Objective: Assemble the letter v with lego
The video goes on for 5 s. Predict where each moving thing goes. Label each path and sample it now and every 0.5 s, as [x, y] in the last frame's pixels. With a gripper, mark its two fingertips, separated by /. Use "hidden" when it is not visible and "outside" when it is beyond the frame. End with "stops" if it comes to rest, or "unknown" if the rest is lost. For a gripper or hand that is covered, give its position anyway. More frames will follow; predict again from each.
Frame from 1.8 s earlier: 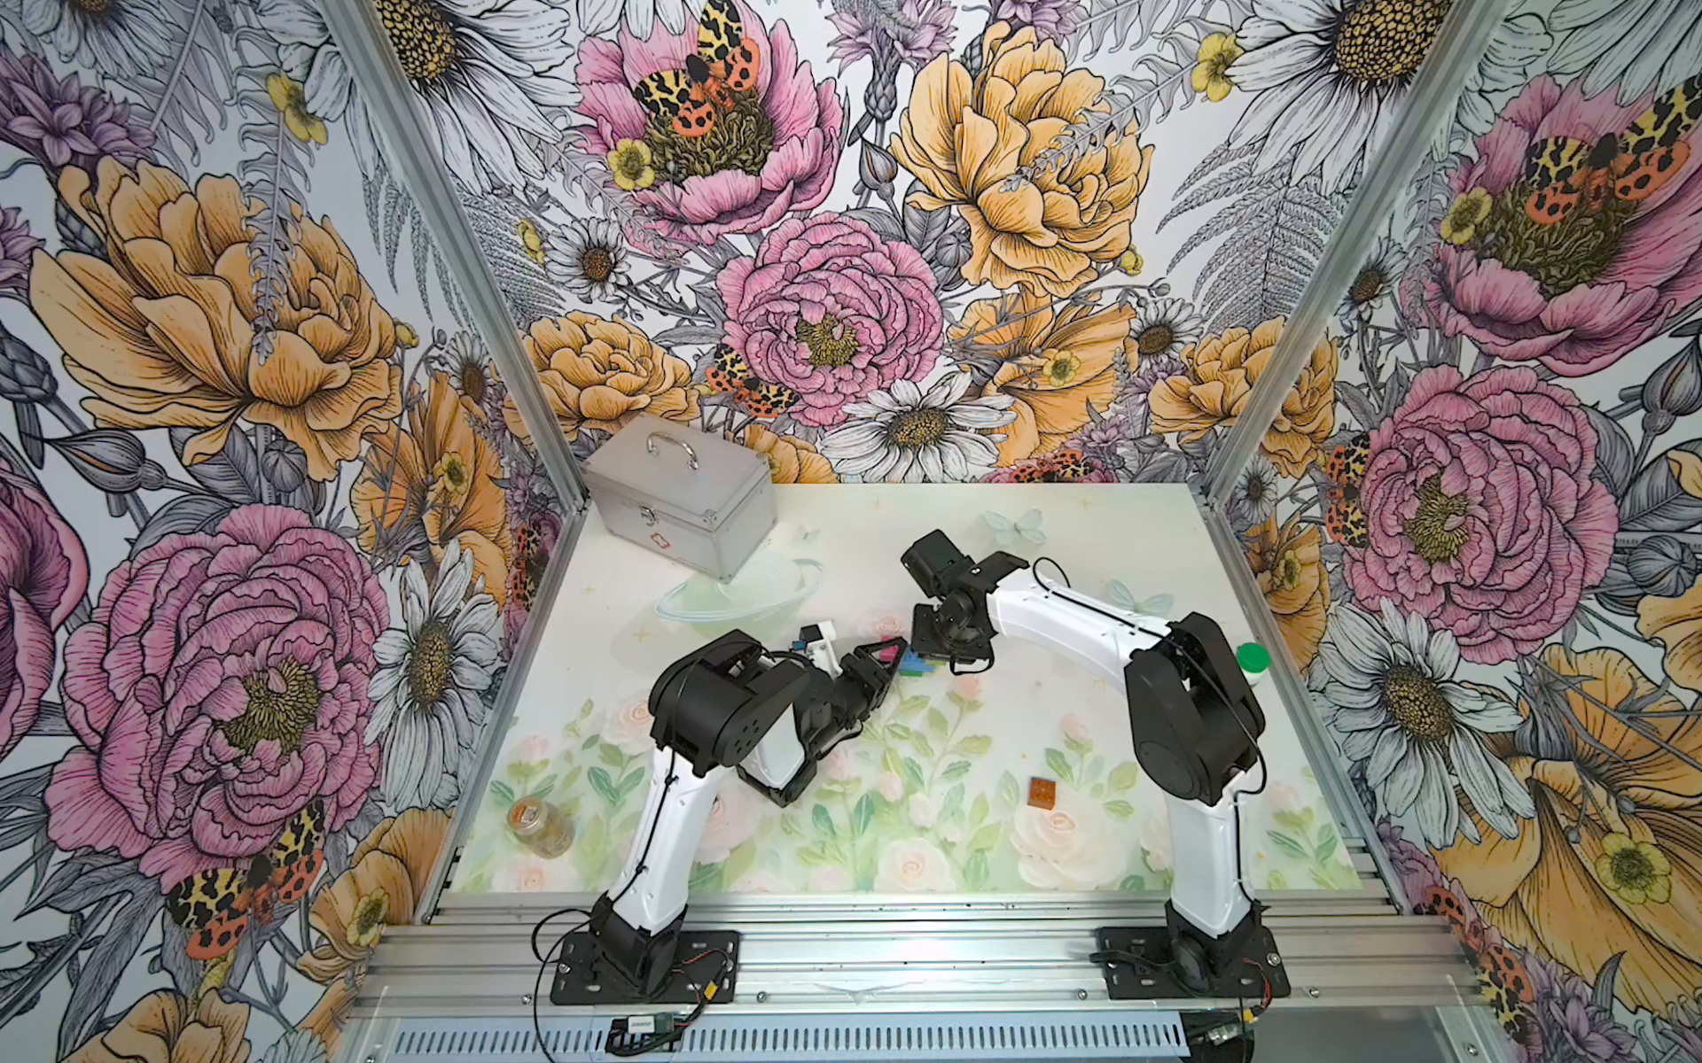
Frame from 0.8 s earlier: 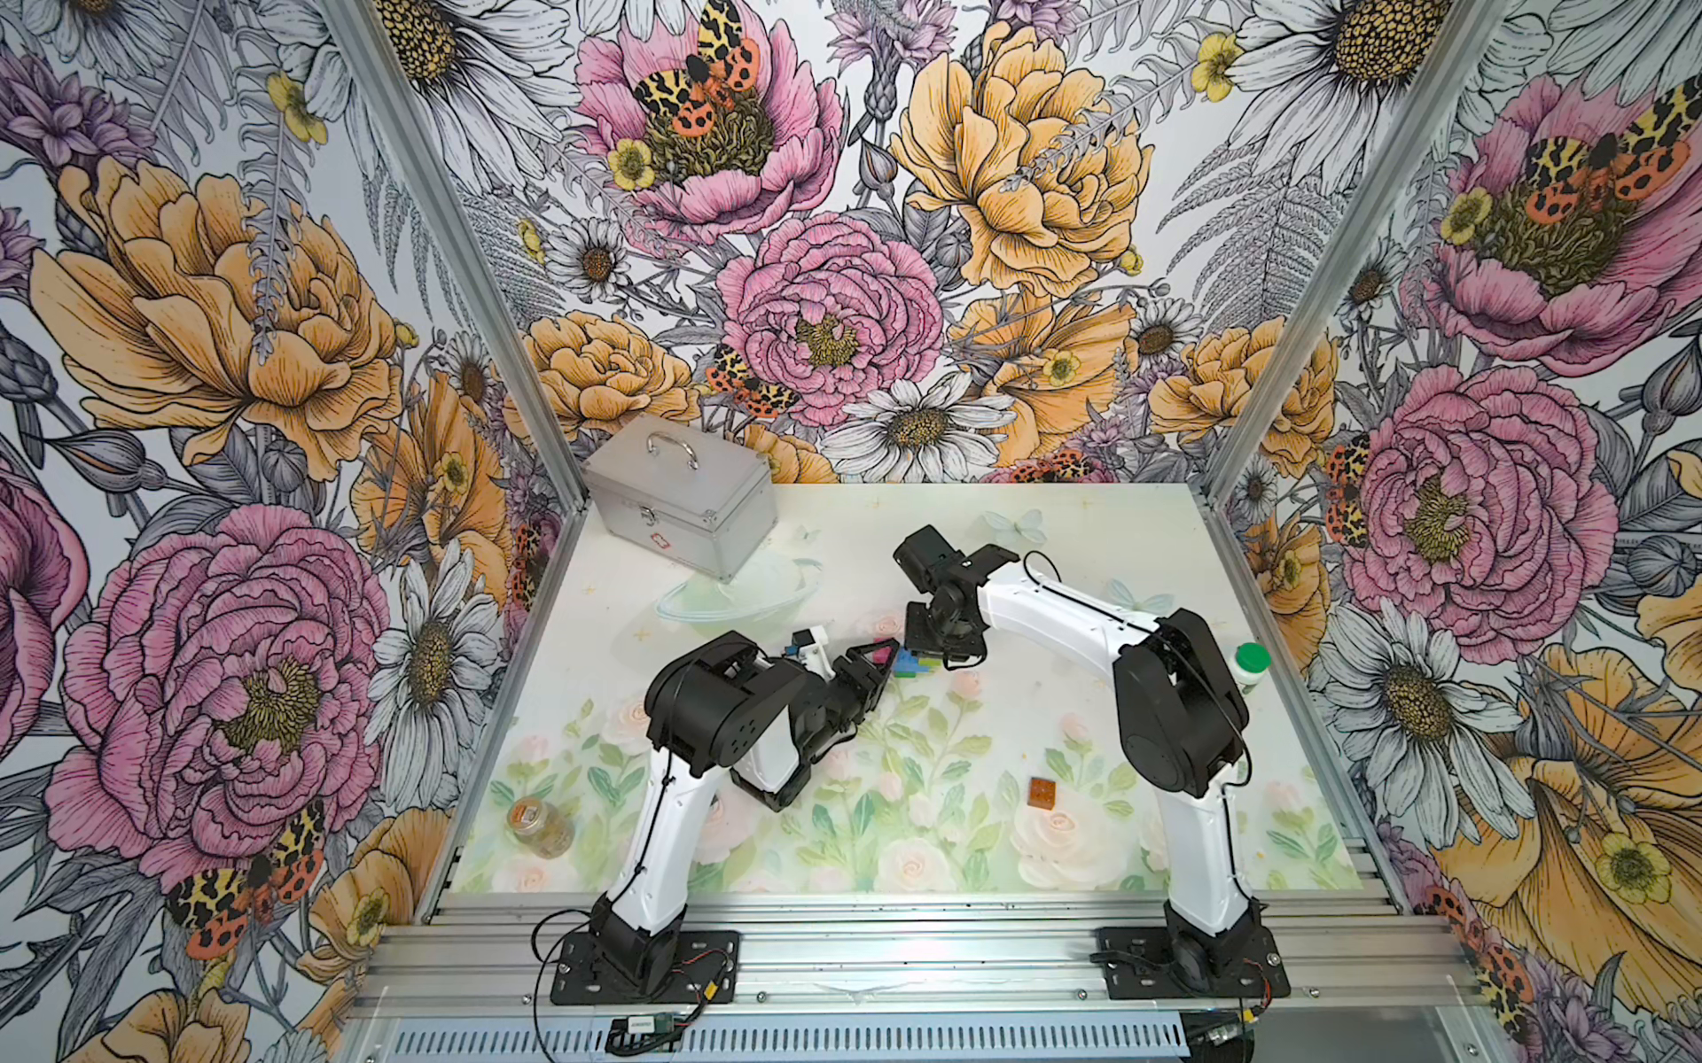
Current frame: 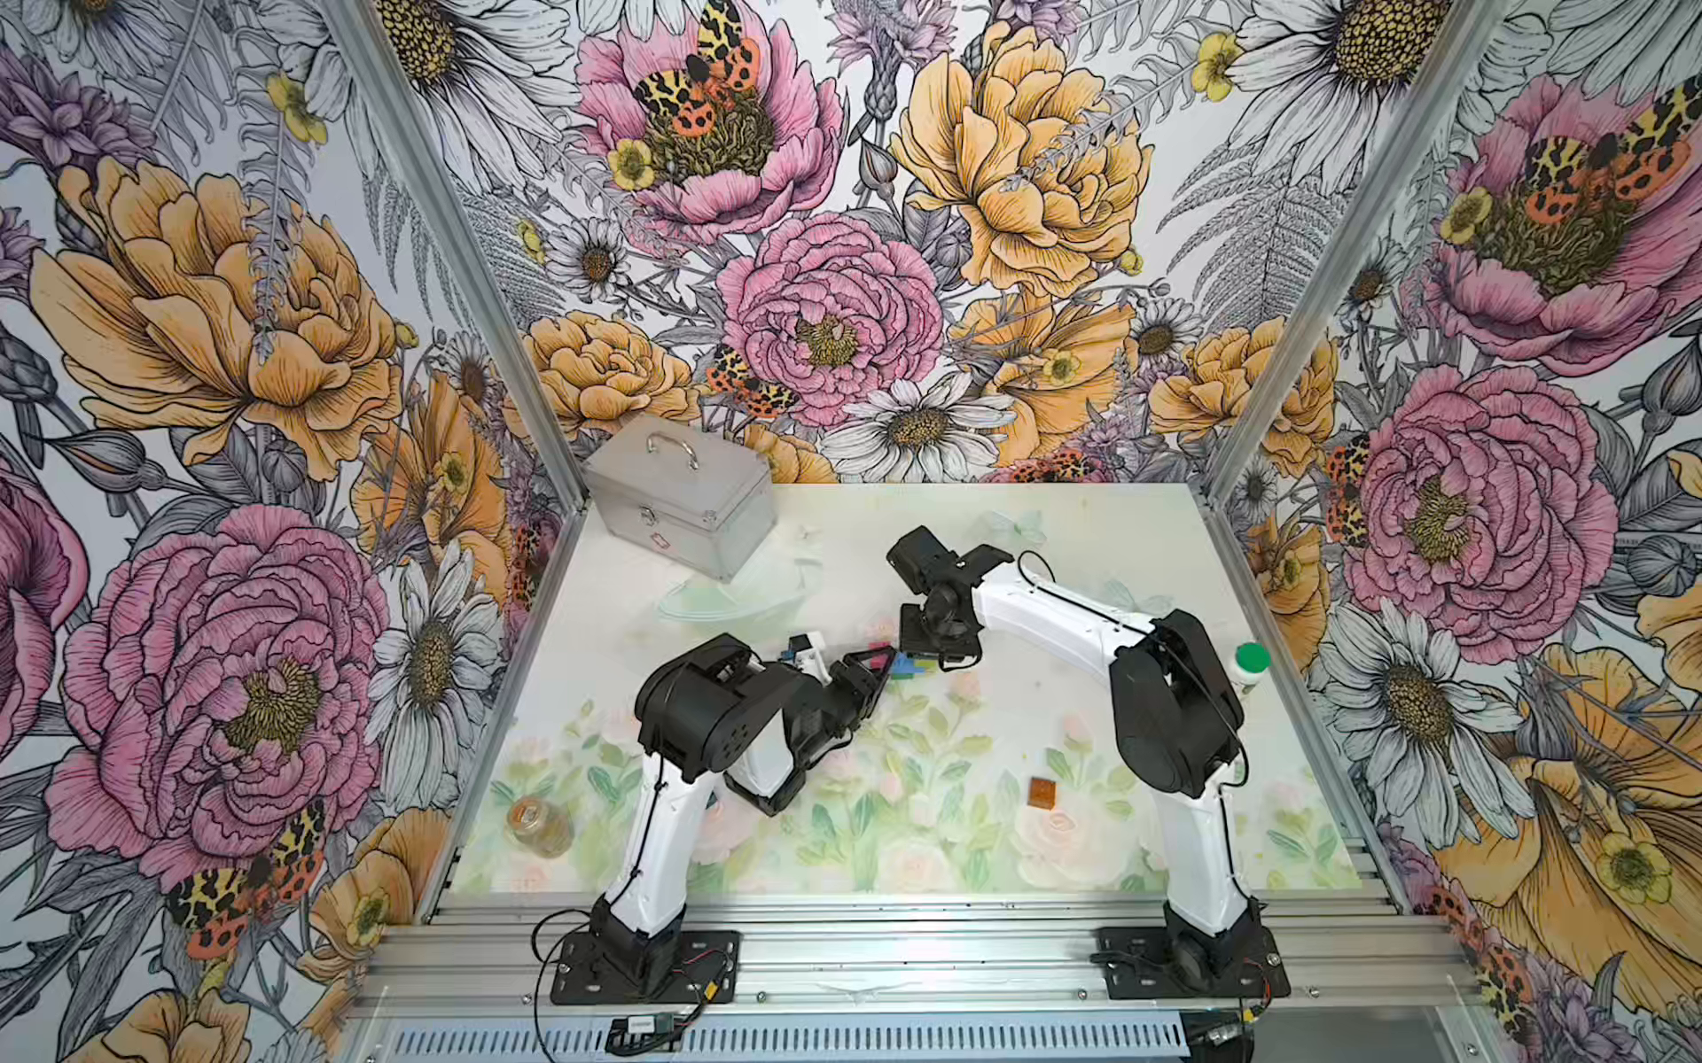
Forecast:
robot's left gripper: [888, 676]/[894, 659] [888, 675]/[897, 658] [888, 678]/[899, 656] [888, 678]/[901, 648] [881, 681]/[894, 646] [877, 687]/[890, 651] [861, 697]/[874, 661] [865, 695]/[879, 661] [878, 688]/[888, 657] stops
robot's right gripper: [916, 651]/[937, 652] [914, 652]/[935, 653] [915, 651]/[936, 652] [910, 651]/[937, 653] [903, 655]/[948, 658] [907, 653]/[953, 660] [922, 659]/[954, 683] [918, 625]/[937, 660] [912, 633]/[928, 667] stops

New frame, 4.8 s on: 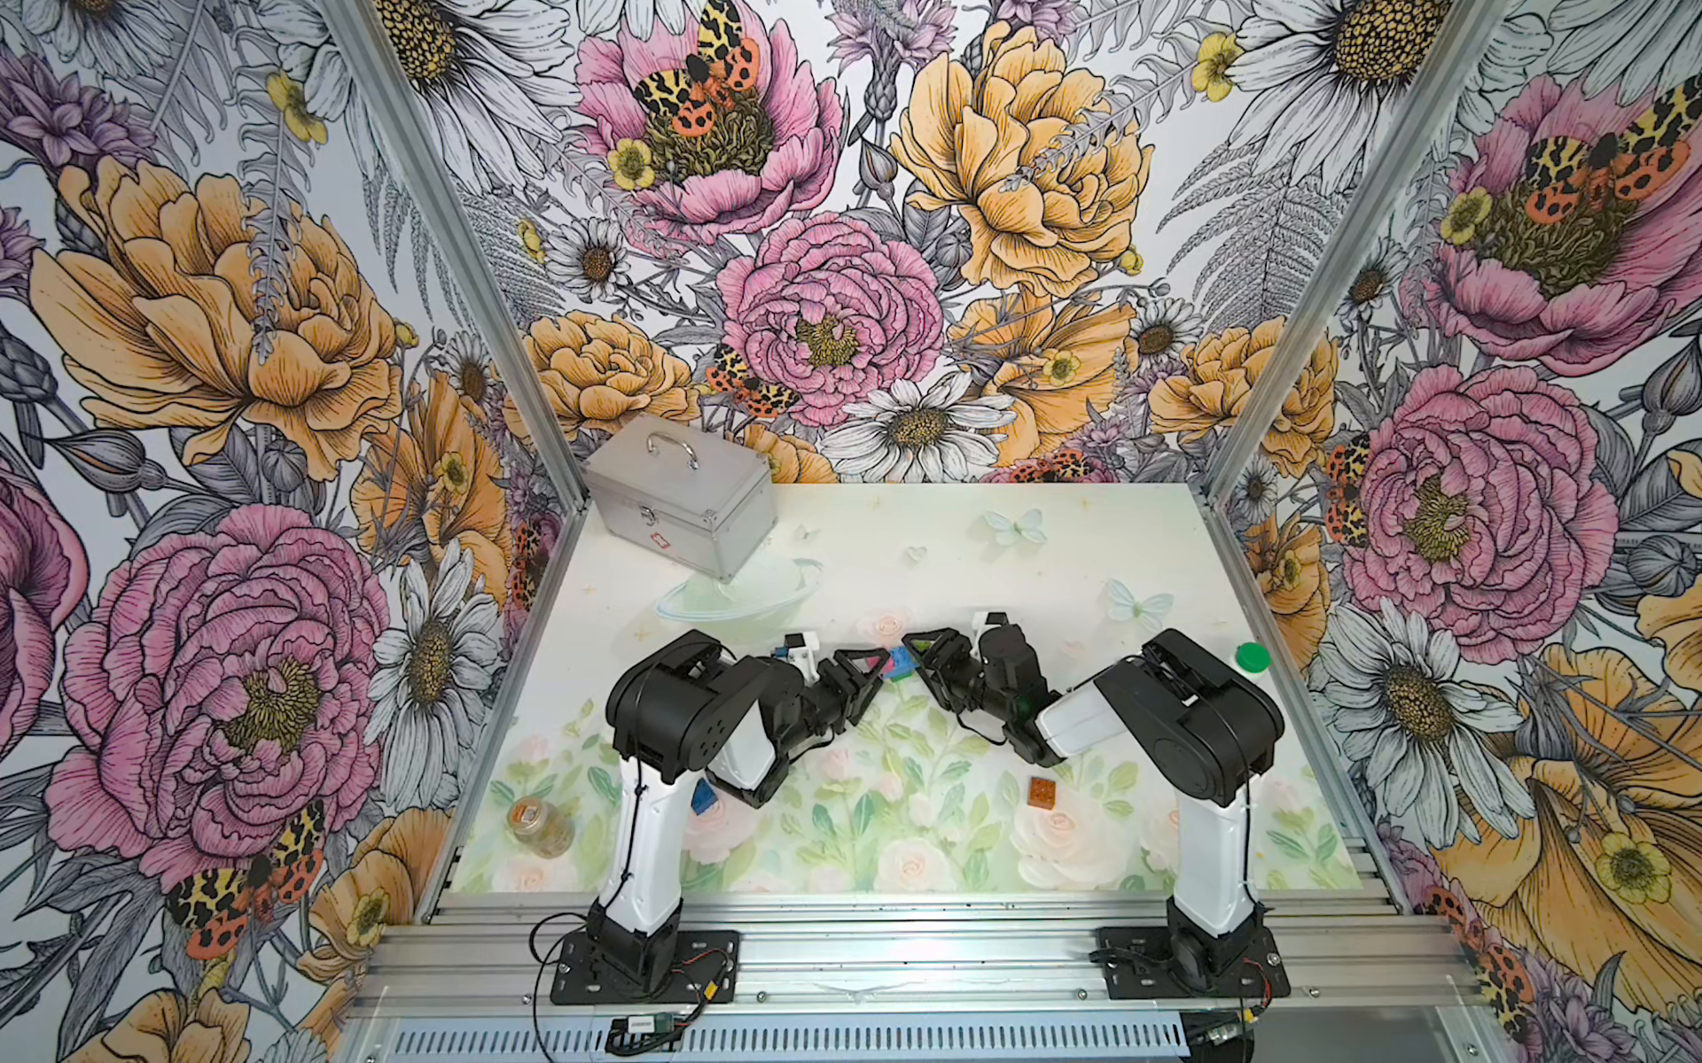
robot's left gripper: [881, 684]/[889, 659] [884, 680]/[890, 659] [885, 677]/[890, 656] [884, 672]/[889, 655] [885, 672]/[890, 655] [885, 673]/[891, 656] [886, 674]/[894, 641] [855, 686]/[867, 647] [786, 687]/[826, 648] [733, 690]/[777, 650] [726, 693]/[771, 654]
robot's right gripper: [905, 638]/[917, 665] [906, 638]/[916, 662] [906, 639]/[915, 660] [905, 641]/[914, 661] [907, 642]/[915, 661] [908, 643]/[916, 662] [904, 638]/[919, 670] [929, 635]/[967, 664] [941, 673]/[971, 616] [929, 671]/[931, 616] [912, 666]/[909, 639]

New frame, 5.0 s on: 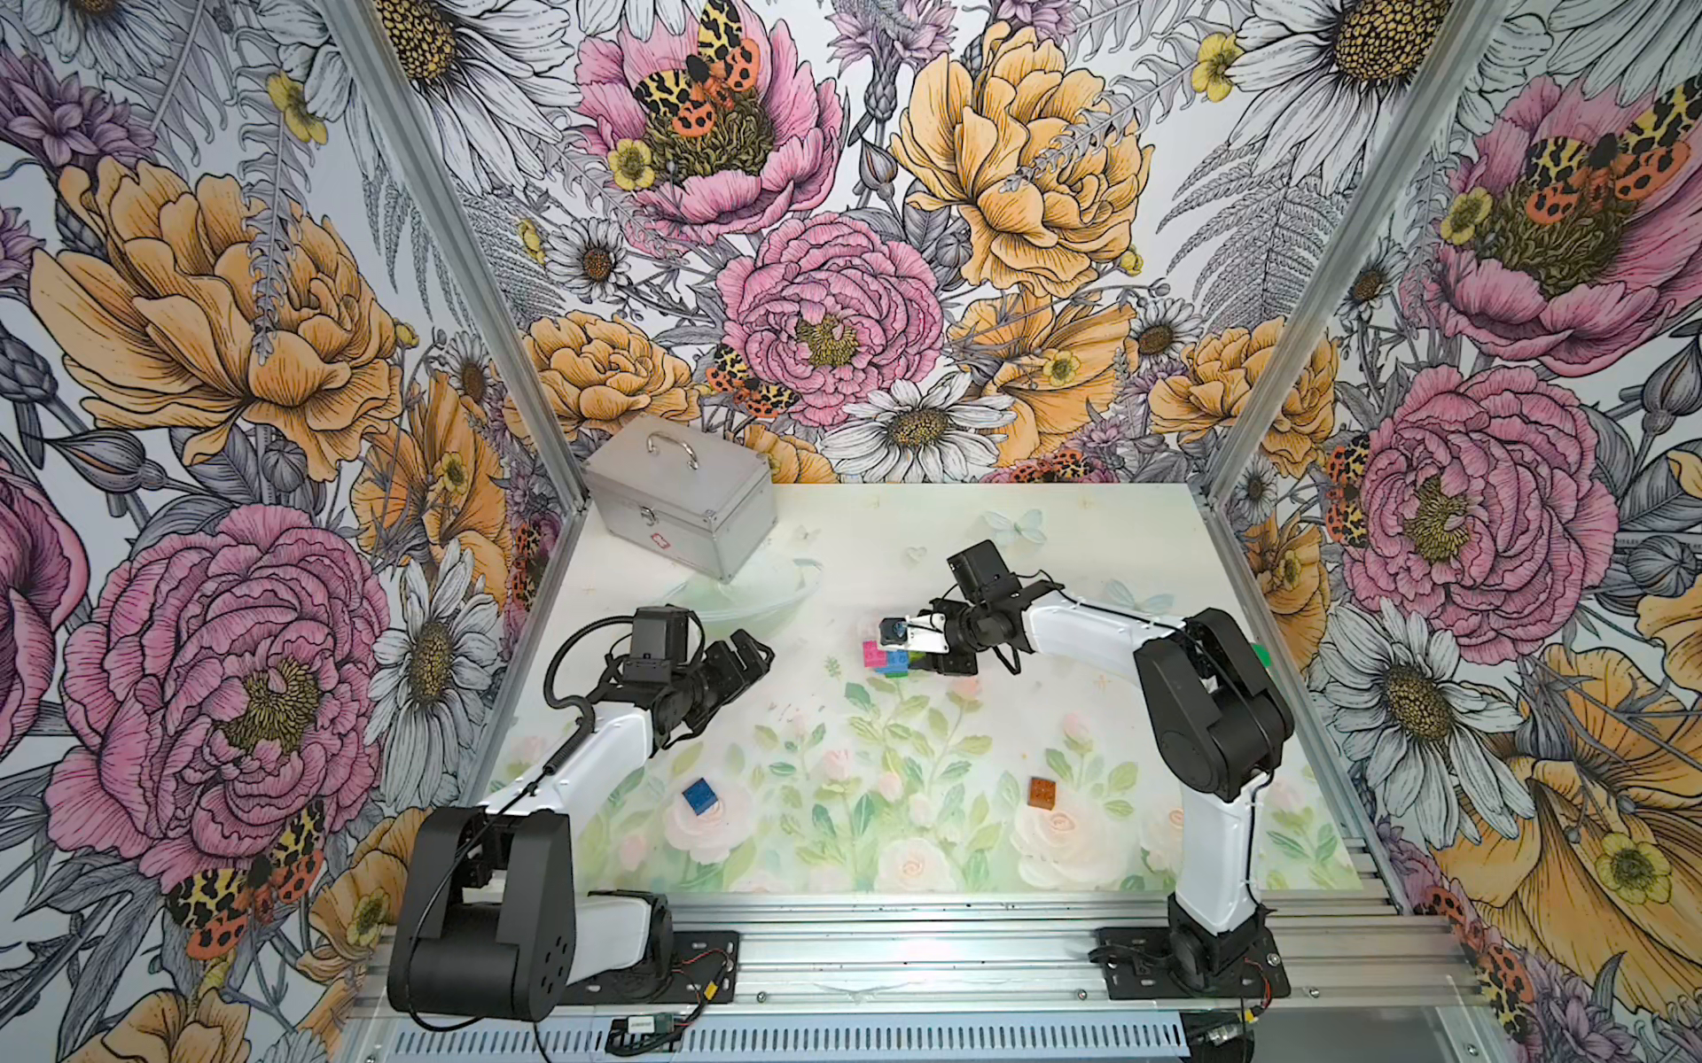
robot's left gripper: [726, 693]/[771, 654] [721, 695]/[765, 655] [725, 700]/[768, 660] [719, 694]/[762, 653] [713, 692]/[756, 651] [710, 692]/[753, 651] [708, 692]/[751, 651] [708, 693]/[751, 652] [708, 693]/[751, 652] [700, 709]/[745, 665] [680, 782]/[732, 734]
robot's right gripper: [912, 666]/[909, 639] [905, 669]/[904, 648] [890, 712]/[895, 698] [899, 702]/[906, 684] [890, 697]/[901, 656] [885, 702]/[892, 661] [880, 709]/[885, 673] [884, 710]/[888, 681] [882, 710]/[885, 682] [882, 716]/[885, 684] [888, 702]/[901, 637]

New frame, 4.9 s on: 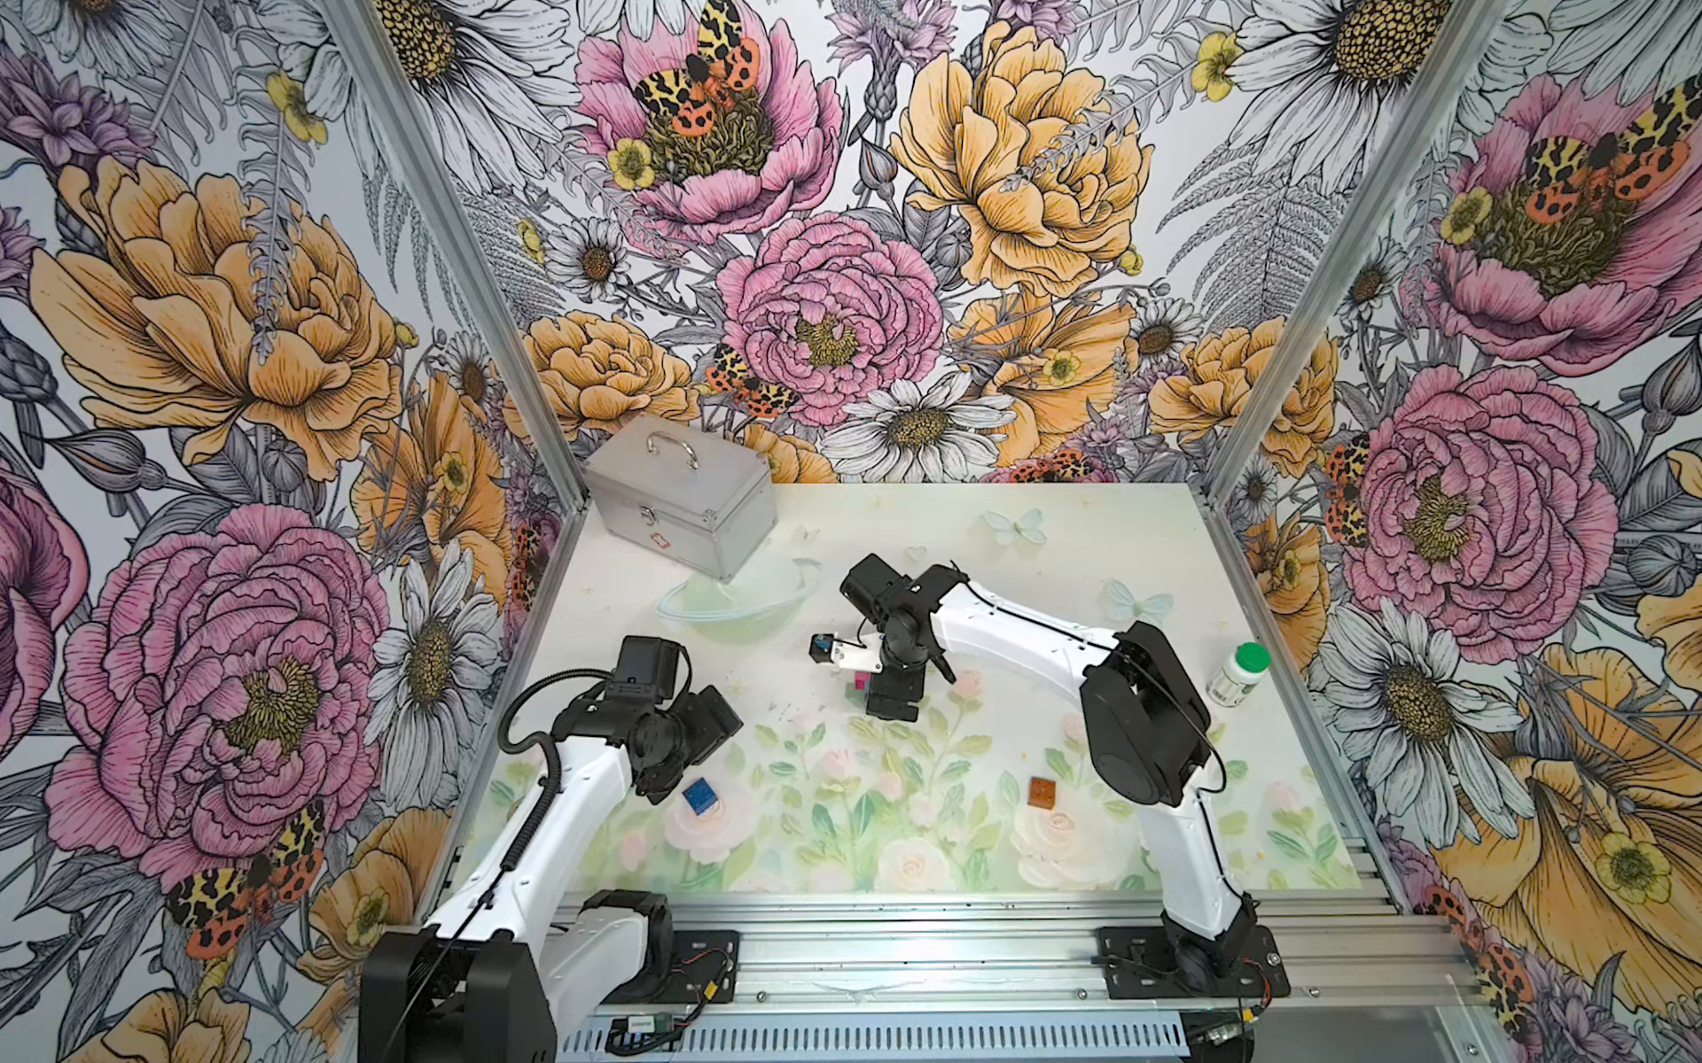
dark blue lego brick: [699, 795] hidden hidden hidden hidden [803, 667] [822, 638] [872, 635] [883, 632] [896, 617] hidden
robot's left gripper: [681, 772]/[733, 723] [677, 821]/[728, 777] [675, 816]/[706, 787] [710, 793]/[732, 776] [772, 708]/[792, 697] [789, 680]/[809, 670] [817, 639]/[833, 629] [871, 634]/[885, 626] [878, 635]/[892, 628] [818, 629]/[857, 602] [756, 684]/[807, 651]
robot's right gripper: [884, 717]/[892, 654] [938, 652]/[991, 599] [978, 662]/[1048, 633] [1000, 659]/[1074, 641] [987, 680]/[1056, 657] [934, 700]/[980, 654] [875, 668]/[901, 614] [876, 656]/[886, 604] [875, 644]/[879, 621] [903, 622]/[919, 609] [922, 640]/[943, 640]

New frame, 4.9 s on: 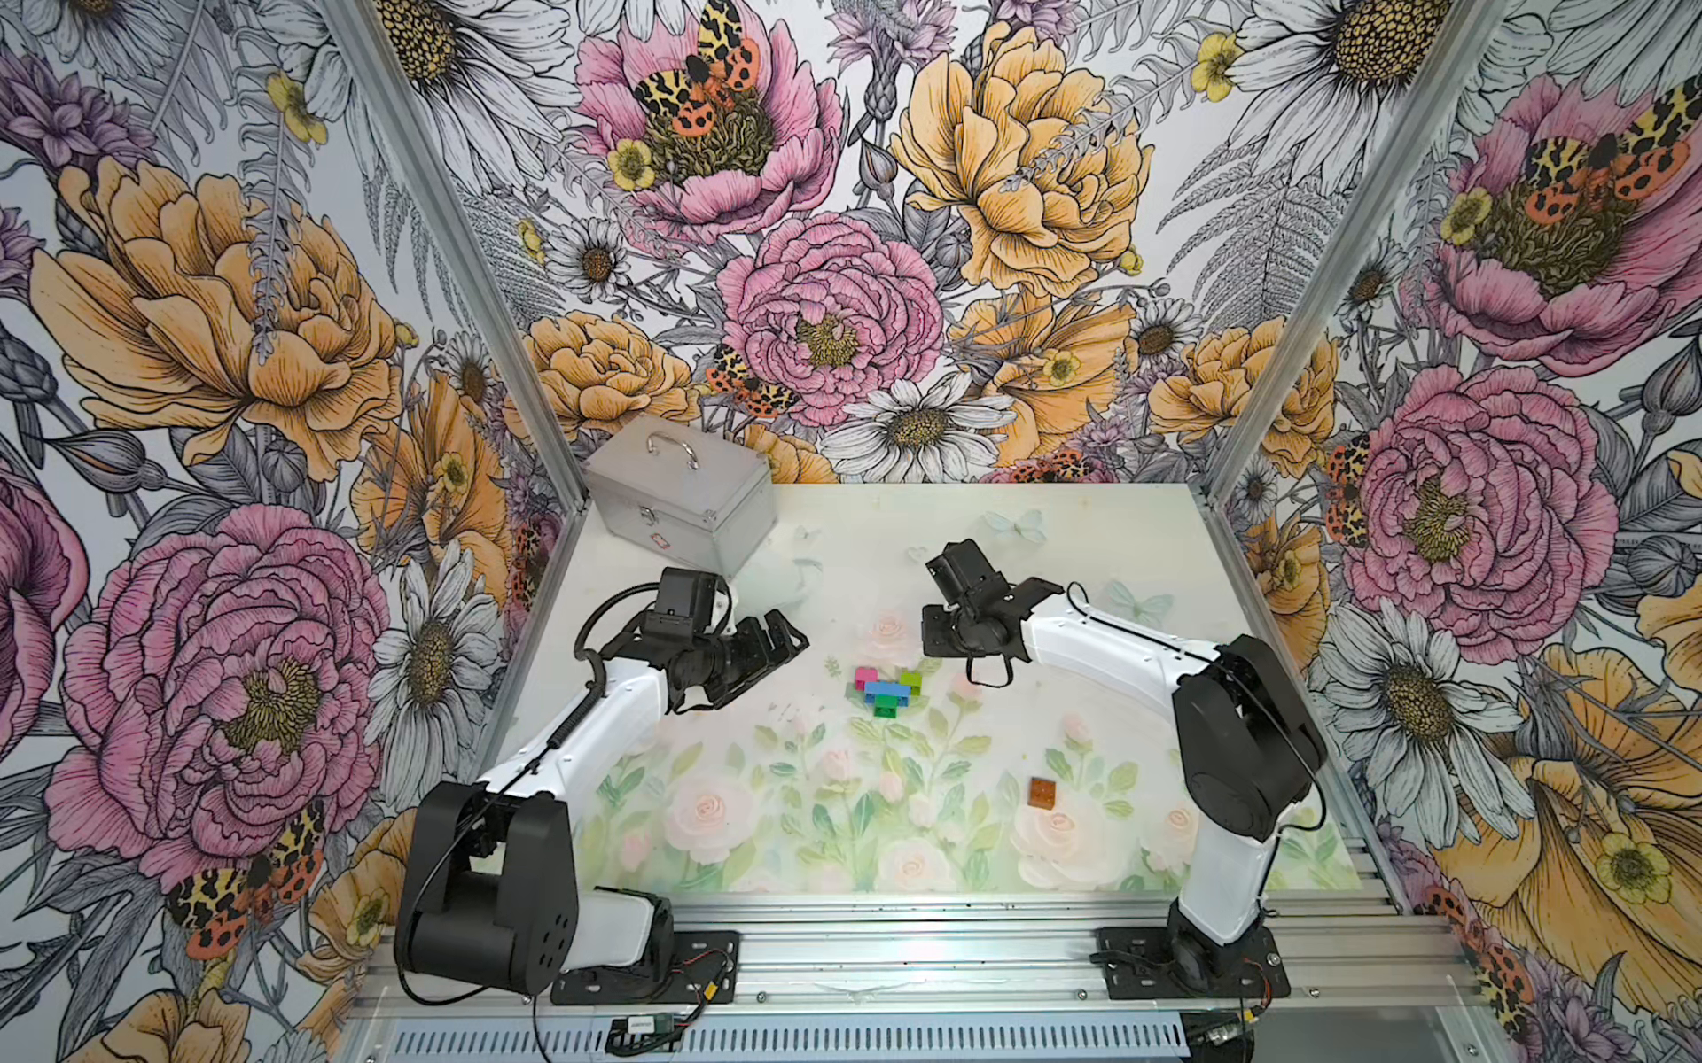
robot's left gripper: [758, 677]/[807, 643] [755, 700]/[810, 671] [755, 704]/[811, 676] [755, 705]/[811, 677] [773, 721]/[832, 699] [777, 729]/[833, 710] [778, 726]/[834, 708] [778, 725]/[835, 707] [778, 725]/[835, 706] [782, 721]/[838, 703] [792, 712]/[845, 696]
robot's right gripper: [927, 636]/[948, 636] [913, 654]/[934, 655] [914, 666]/[935, 666] [910, 665]/[946, 664] [932, 679]/[968, 635] [926, 711]/[942, 653] [916, 698]/[931, 642] stops

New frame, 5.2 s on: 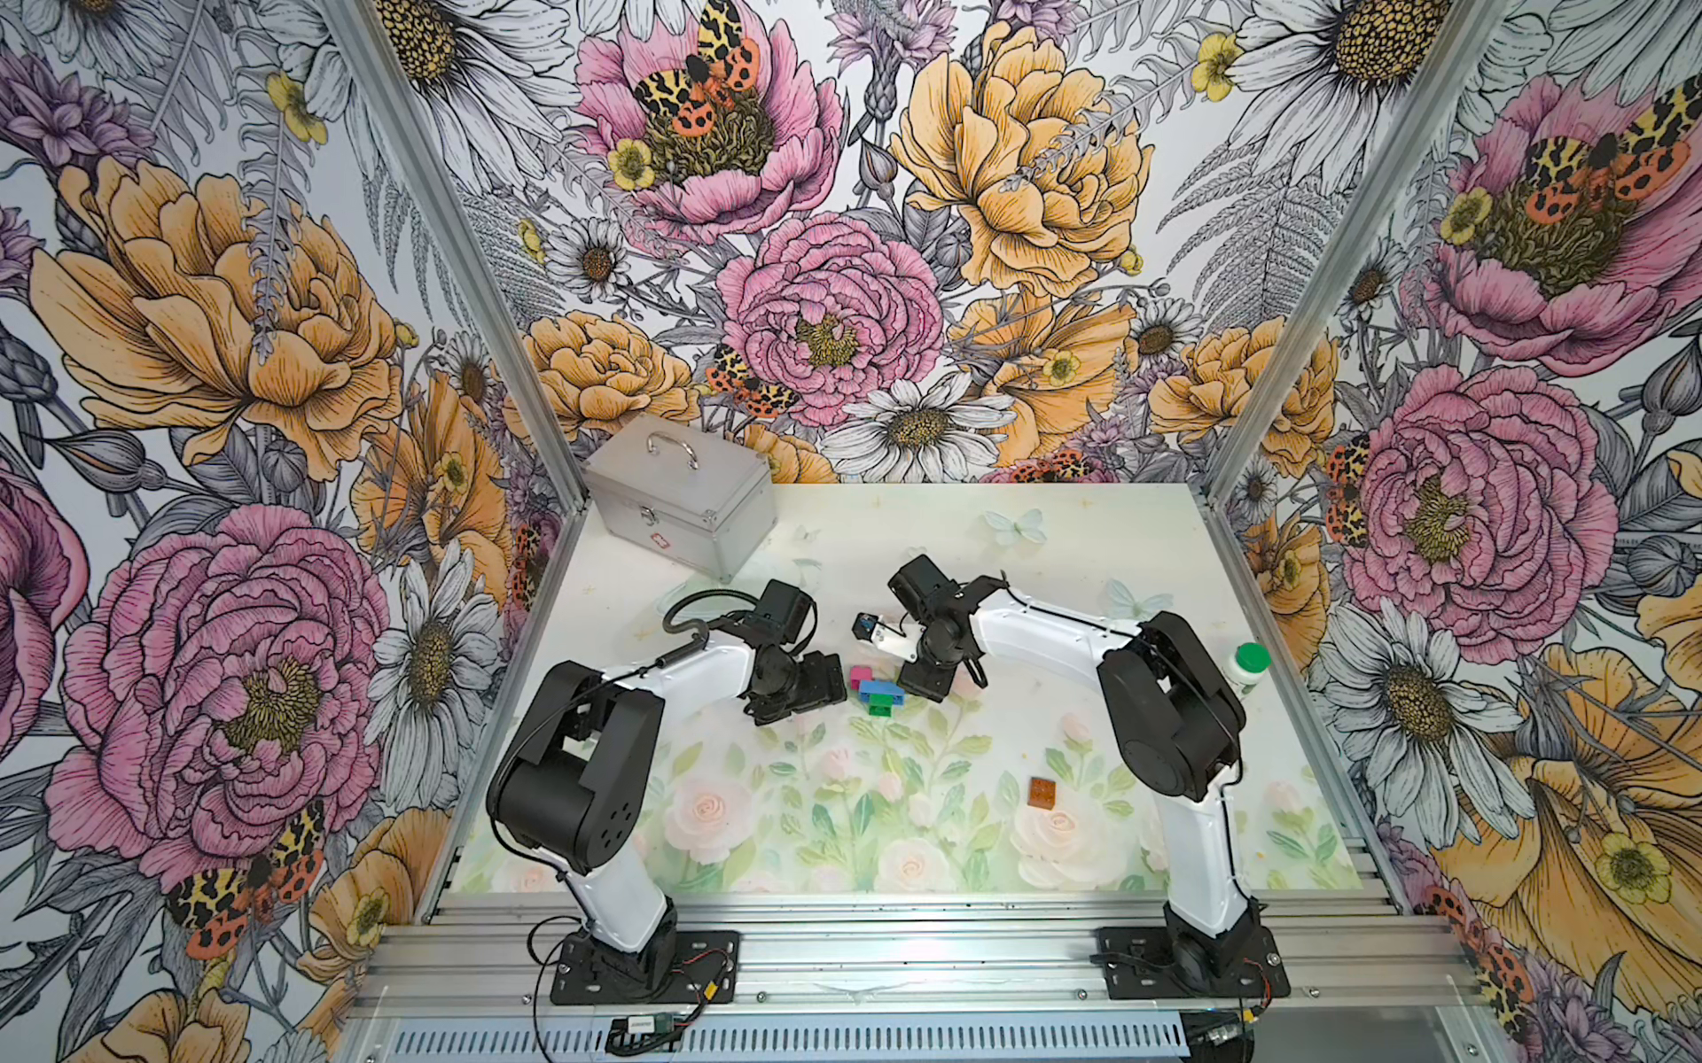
robot's left gripper: [793, 711]/[846, 696] [806, 695]/[854, 681] [811, 689]/[858, 675] [812, 688]/[859, 674] [806, 693]/[854, 678] [805, 694]/[852, 679] [795, 705]/[848, 687] [754, 723]/[810, 696] [753, 723]/[809, 696] [751, 707]/[806, 678] [753, 708]/[808, 677]
robot's right gripper: [913, 691]/[926, 655] [914, 699]/[924, 664] [912, 696]/[921, 666] [909, 699]/[919, 667] [906, 696]/[917, 661] [906, 695]/[914, 665] [905, 697]/[925, 640] [934, 693]/[964, 639] [932, 670]/[967, 621] [997, 664]/[1066, 656] [1019, 785]/[1077, 794]

